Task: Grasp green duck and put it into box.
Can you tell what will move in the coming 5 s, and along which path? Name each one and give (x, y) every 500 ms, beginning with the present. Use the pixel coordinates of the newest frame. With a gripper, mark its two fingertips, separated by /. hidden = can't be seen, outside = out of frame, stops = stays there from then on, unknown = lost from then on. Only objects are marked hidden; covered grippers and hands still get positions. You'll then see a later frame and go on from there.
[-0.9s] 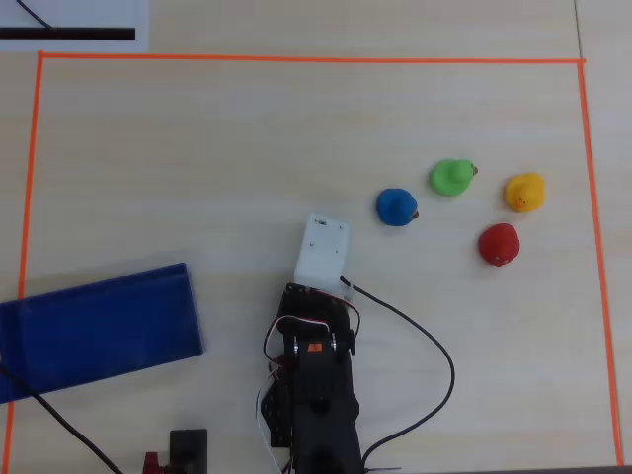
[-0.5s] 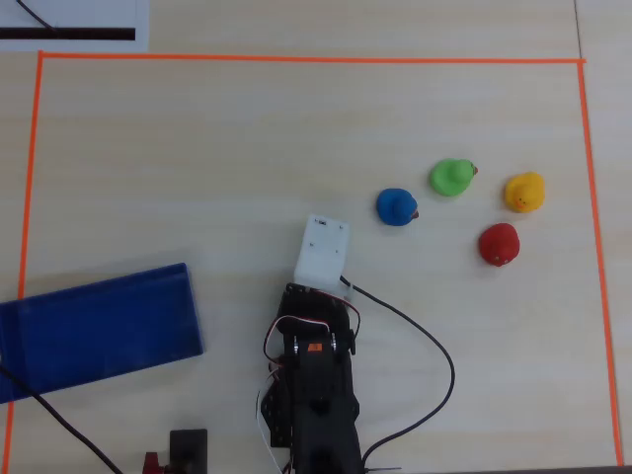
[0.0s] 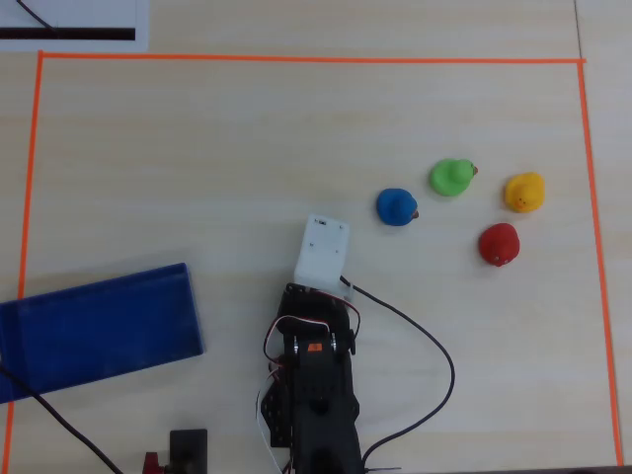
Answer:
gripper: (309, 294)/(308, 293) (309, 294)/(308, 293) (309, 294)/(308, 293) (309, 294)/(308, 293) (306, 294)/(305, 293) (331, 278)/(310, 271) (436, 175)/(387, 139) (503, 159)/(463, 118) (509, 180)/(472, 142) (474, 188)/(439, 152) (469, 190)/(435, 154)

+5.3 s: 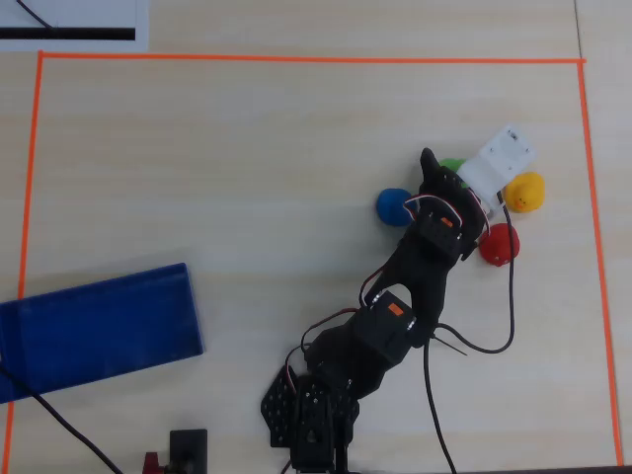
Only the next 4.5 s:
green duck: (452, 177) (457, 177) (454, 164) hidden hidden hidden (111, 329) stops
gripper: (466, 189)/(432, 153) (470, 178)/(462, 169) (451, 151)/(448, 145) (242, 220)/(236, 216) (118, 312)/(111, 312) (140, 284)/(93, 283) (226, 211)/(226, 211) (311, 234)/(311, 234) (314, 259)/(314, 259) (314, 294)/(314, 294)

